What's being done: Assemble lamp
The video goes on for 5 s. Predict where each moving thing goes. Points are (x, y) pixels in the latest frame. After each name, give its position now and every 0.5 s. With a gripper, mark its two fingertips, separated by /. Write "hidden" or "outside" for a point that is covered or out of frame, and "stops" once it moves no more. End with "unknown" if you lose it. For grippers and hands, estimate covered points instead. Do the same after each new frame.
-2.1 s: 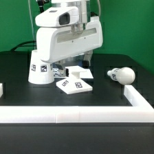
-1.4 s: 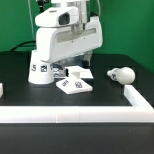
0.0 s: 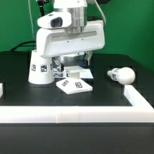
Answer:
white lamp base: (74, 81) (74, 81) (74, 81) (77, 83) (80, 85) (83, 86) (101, 93) (111, 96) (120, 99) stops
gripper: (62, 70)/(83, 66) (64, 72)/(84, 68) (62, 77)/(82, 73) (64, 77)/(80, 73) (64, 77)/(80, 73) (77, 81)/(93, 78) (92, 87)/(111, 85) (102, 92)/(123, 90) (111, 96)/(133, 93) (107, 96)/(136, 93) (104, 77)/(130, 74)

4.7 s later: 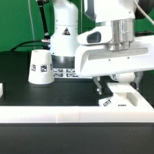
gripper: (105, 94)/(132, 90) (104, 68)/(128, 65) (110, 65)/(132, 62) (115, 65)/(130, 61) (119, 66)/(131, 62) (125, 65)/(137, 61) (123, 66)/(136, 61) (120, 67)/(134, 62) (118, 68)/(133, 63) (117, 69)/(132, 64) (117, 76)/(132, 71)

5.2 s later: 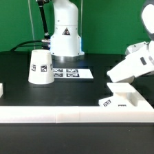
white light bulb: (122, 76) (121, 76) (120, 72) (114, 58) (114, 64) (111, 56) (108, 57) (107, 54) (106, 52) (113, 51) (120, 50)
gripper: (117, 80)/(132, 74) (115, 82)/(129, 77) (116, 80)/(128, 75) (109, 63)/(123, 58) (109, 70)/(123, 65) (104, 60)/(119, 55) (100, 60)/(115, 56) (98, 51)/(115, 50) (98, 53)/(115, 51) (113, 49)/(131, 47) (113, 49)/(131, 48)

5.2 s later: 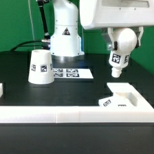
white light bulb: (123, 50) (126, 50) (125, 56) (126, 60) (126, 62) (124, 65) (123, 67) stops
gripper: (116, 49)/(134, 47) (117, 49)/(136, 47) (117, 54)/(135, 53) (118, 59)/(136, 58) (118, 61)/(136, 59) (117, 65)/(134, 63) (116, 66)/(133, 65) (114, 66)/(135, 65) (114, 57)/(135, 57) (114, 60)/(135, 58) (113, 64)/(133, 58)

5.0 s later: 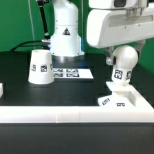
gripper: (113, 64)/(133, 58) (113, 66)/(133, 59) (114, 64)/(131, 59) (111, 63)/(134, 61) (112, 62)/(137, 62) (115, 61)/(139, 64) (119, 59)/(138, 64) (117, 59)/(141, 65) (114, 61)/(144, 63) (112, 65)/(140, 61) (115, 66)/(137, 60)

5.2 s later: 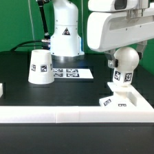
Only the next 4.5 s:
white light bulb: (125, 69) (125, 69) (125, 69) (124, 69) (122, 69) (120, 69) (121, 69) (122, 69) stops
gripper: (116, 67)/(135, 60) (122, 68)/(129, 60) (130, 70)/(123, 62) (129, 70)/(121, 63) (123, 70)/(119, 62) (116, 69)/(124, 64) (113, 68)/(128, 64) (110, 67)/(133, 65) (110, 66)/(134, 66) (110, 65)/(134, 68)

